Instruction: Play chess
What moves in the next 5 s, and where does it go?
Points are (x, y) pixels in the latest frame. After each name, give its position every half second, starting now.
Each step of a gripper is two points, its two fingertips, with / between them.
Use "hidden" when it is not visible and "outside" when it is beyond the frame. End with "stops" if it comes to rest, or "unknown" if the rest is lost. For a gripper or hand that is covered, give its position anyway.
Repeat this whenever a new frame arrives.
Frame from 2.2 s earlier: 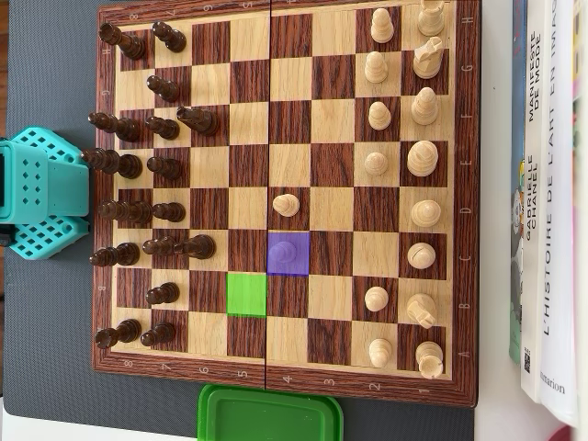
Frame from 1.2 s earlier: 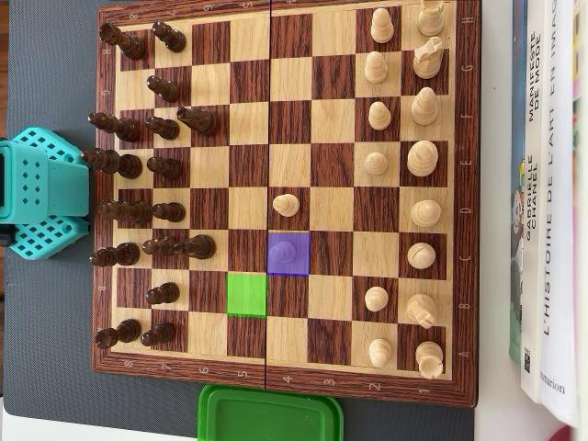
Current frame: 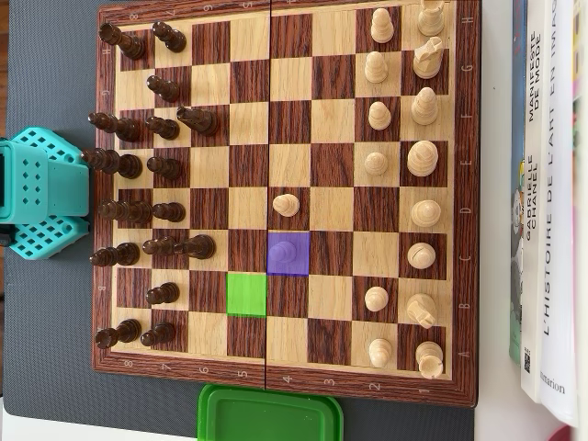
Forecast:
gripper: outside outside outside outside outside (182, 139)/(179, 166) (201, 197)/(202, 218) (234, 210)/(235, 231) (277, 239)/(277, 260) stops

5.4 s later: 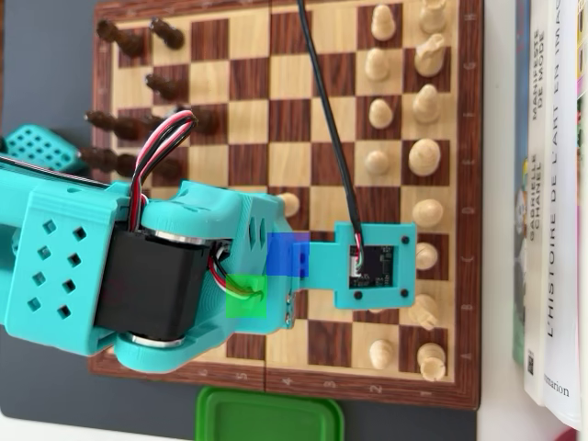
white chess pawn: hidden hidden hidden hidden (220, 296) (233, 300) (243, 299) (243, 299) hidden (243, 299) (243, 299)
gripper: (287, 247)/(286, 266) (277, 246)/(276, 257) (278, 247)/(278, 251) (257, 250)/(256, 254) (214, 288)/(213, 292) (233, 292)/(232, 296) (235, 290)/(234, 294) (238, 286)/(236, 306) (244, 284)/(241, 315) (218, 295)/(213, 333) (162, 231)/(159, 268)

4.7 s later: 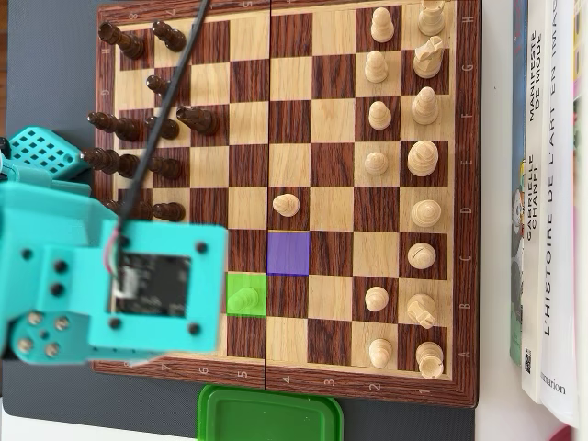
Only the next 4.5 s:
gripper: (192, 273)/(187, 312) (153, 212)/(152, 247) (195, 187)/(194, 219) (243, 168)/(239, 208) outside outside outside outside stops

